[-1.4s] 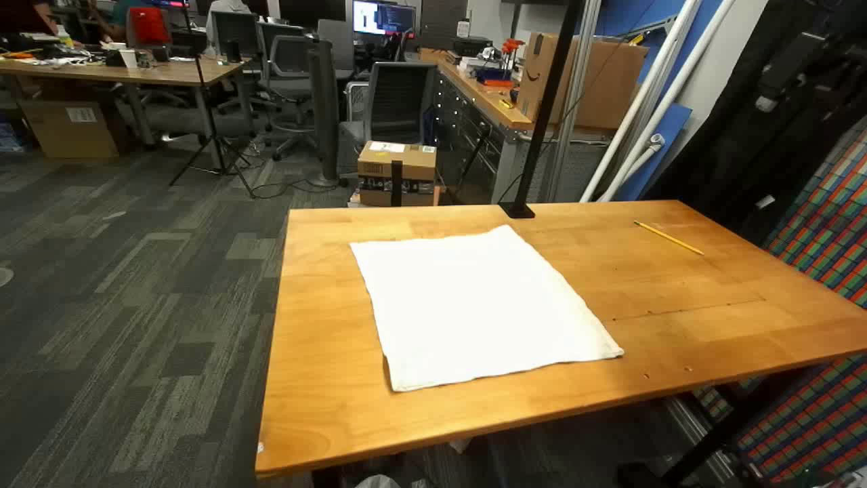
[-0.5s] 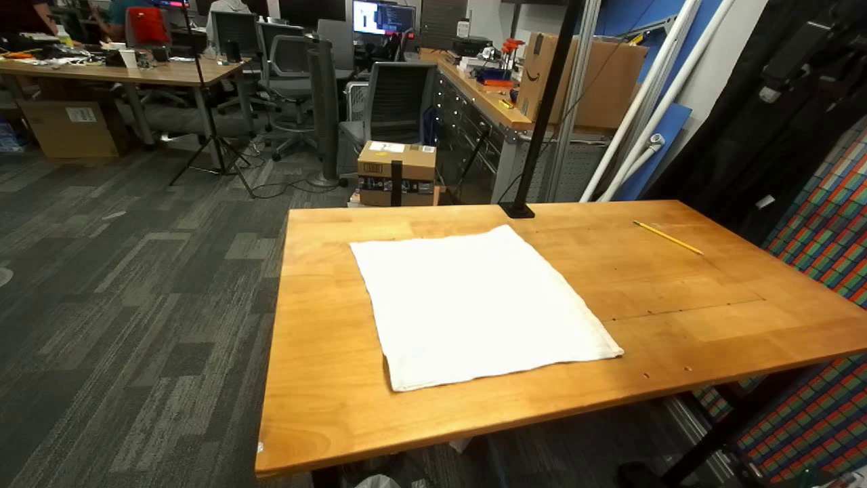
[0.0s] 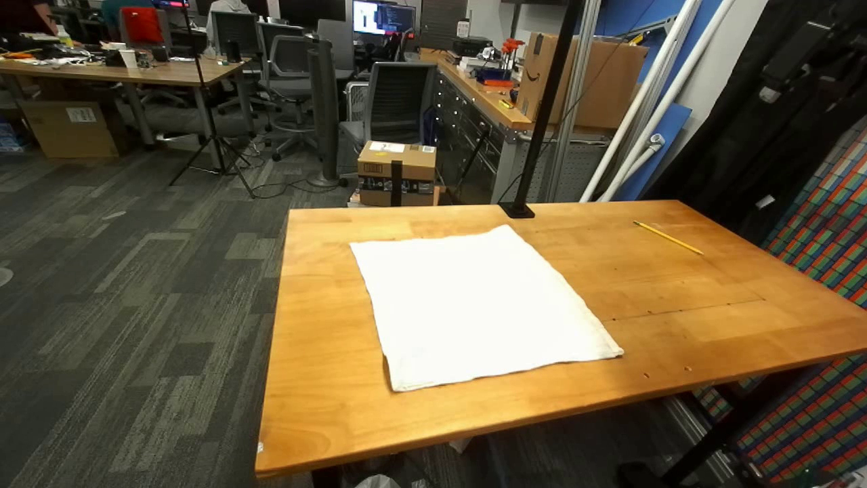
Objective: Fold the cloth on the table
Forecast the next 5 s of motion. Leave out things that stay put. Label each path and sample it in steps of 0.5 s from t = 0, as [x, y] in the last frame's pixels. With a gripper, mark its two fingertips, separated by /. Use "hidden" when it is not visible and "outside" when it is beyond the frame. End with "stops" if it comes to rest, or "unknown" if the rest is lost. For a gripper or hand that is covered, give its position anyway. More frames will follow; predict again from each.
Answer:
gripper: [797, 127]/[756, 122] [797, 127]/[756, 122] [797, 127]/[756, 122] [797, 127]/[756, 122] [792, 130]/[751, 125] [716, 148]/[679, 148] [687, 191]/[655, 199] [698, 228]/[666, 243] [658, 249]/[629, 270] [634, 259]/[605, 282] [639, 294]/[609, 311]

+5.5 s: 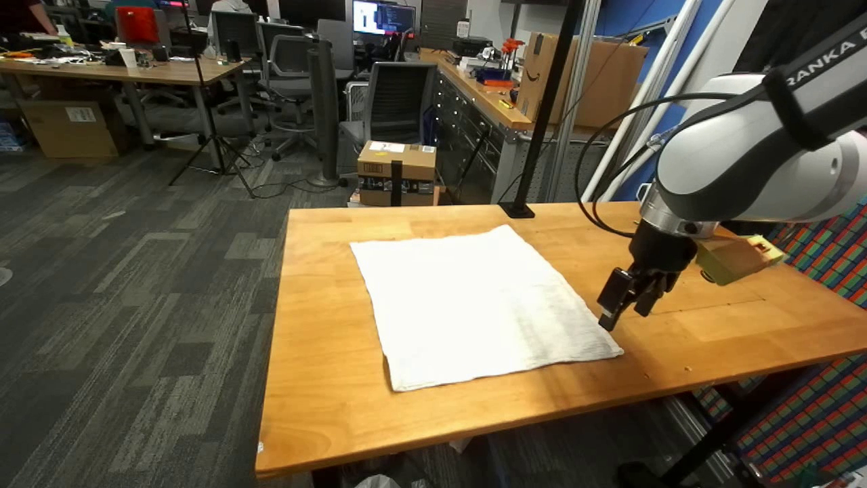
white cloth: [473, 306] [473, 306] [473, 306] [473, 306] [473, 306] [473, 305] [470, 303] [462, 302] [454, 301] [444, 298] [433, 294]
gripper: [638, 313]/[606, 328] [638, 323]/[607, 337] [635, 328]/[604, 343] [629, 343]/[597, 358] [624, 349]/[590, 364] [610, 342]/[592, 350] [599, 336]/[597, 337] [595, 312]/[592, 313] [555, 274]/[552, 276] [503, 244]/[500, 246] [455, 223]/[451, 225]

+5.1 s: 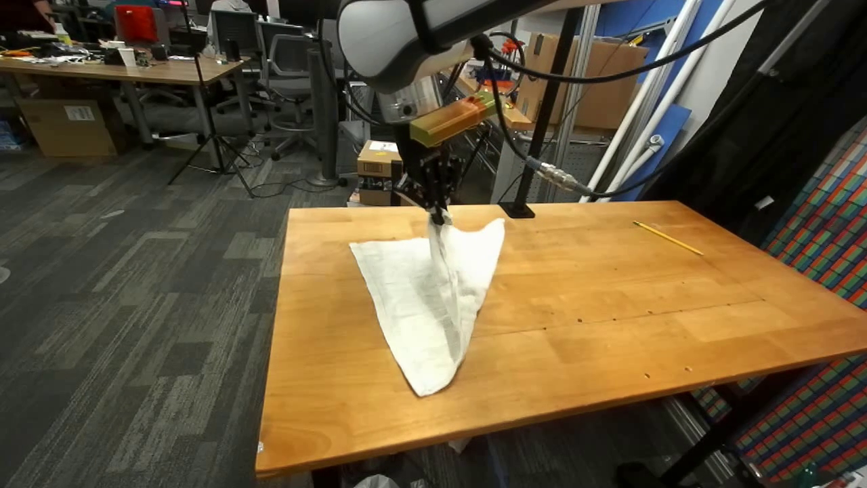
gripper: [443, 219]/[440, 221] [413, 225]/[409, 227] [394, 238]/[390, 241] [402, 223]/[381, 240] [408, 197]/[370, 225] [403, 183]/[362, 205] [395, 175]/[353, 195] [383, 169]/[338, 187] [394, 162]/[348, 175] [435, 160]/[392, 165] [490, 160]/[450, 163]

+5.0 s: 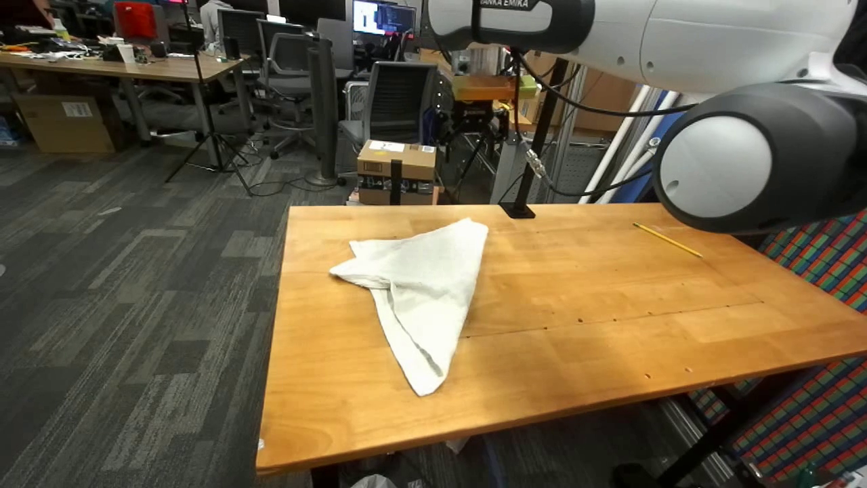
gripper: [490, 160]/[450, 163] [543, 168]/[507, 169] [567, 179]/[532, 178] [552, 165]/[515, 167] [527, 152]/[489, 154] [528, 177]/[493, 180] [519, 194]/[485, 197] [509, 210]/[476, 213] [505, 227]/[472, 230] [504, 235]/[471, 239] [502, 241]/[469, 245]

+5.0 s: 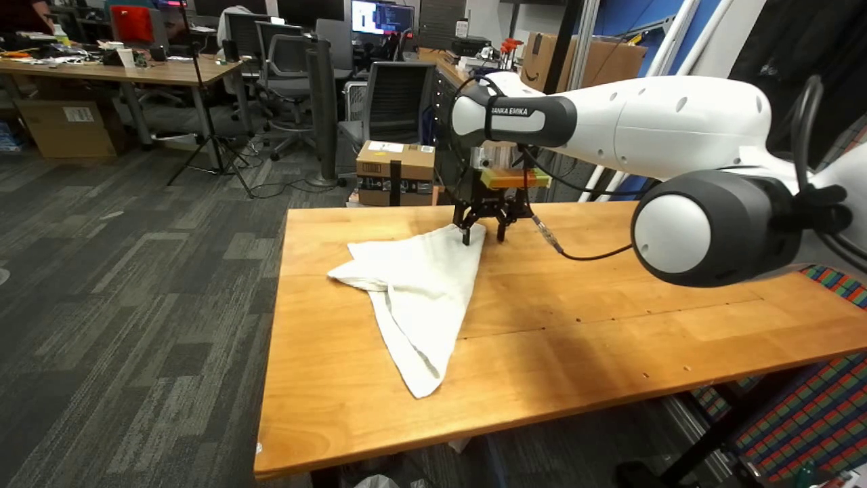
white cloth: [420, 294] [422, 291] [424, 288] [427, 281] [433, 261] [436, 234] [434, 223] [433, 225] [434, 233] stops
gripper: [502, 241]/[469, 245] [490, 244]/[475, 245] [478, 238]/[477, 238] [470, 211]/[469, 211] [463, 183]/[461, 183] [451, 155]/[450, 155] [446, 146]/[444, 146] [445, 153]/[444, 153] [461, 190]/[460, 190] [467, 198]/[465, 198] [460, 203]/[459, 203]

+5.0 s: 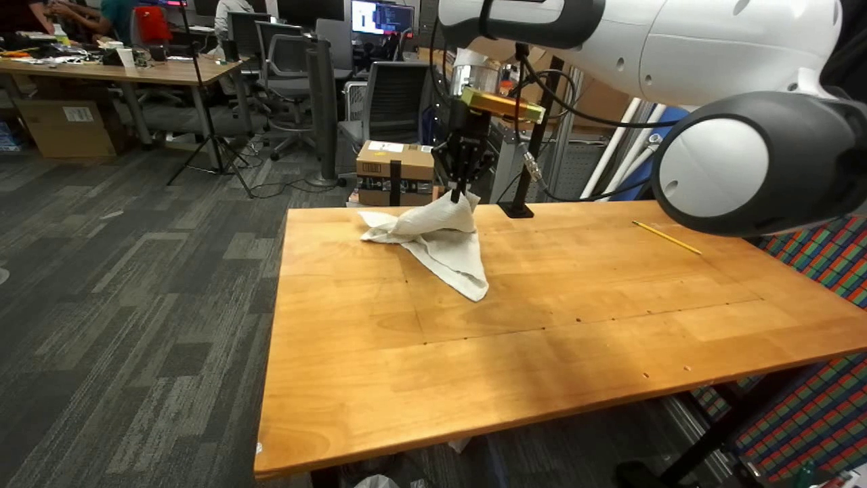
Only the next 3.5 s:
gripper: [460, 203]/[459, 203] [465, 211]/[464, 211] [474, 225]/[473, 225] [482, 239]/[481, 239] [496, 254]/[488, 253] [515, 267]/[485, 261] stops

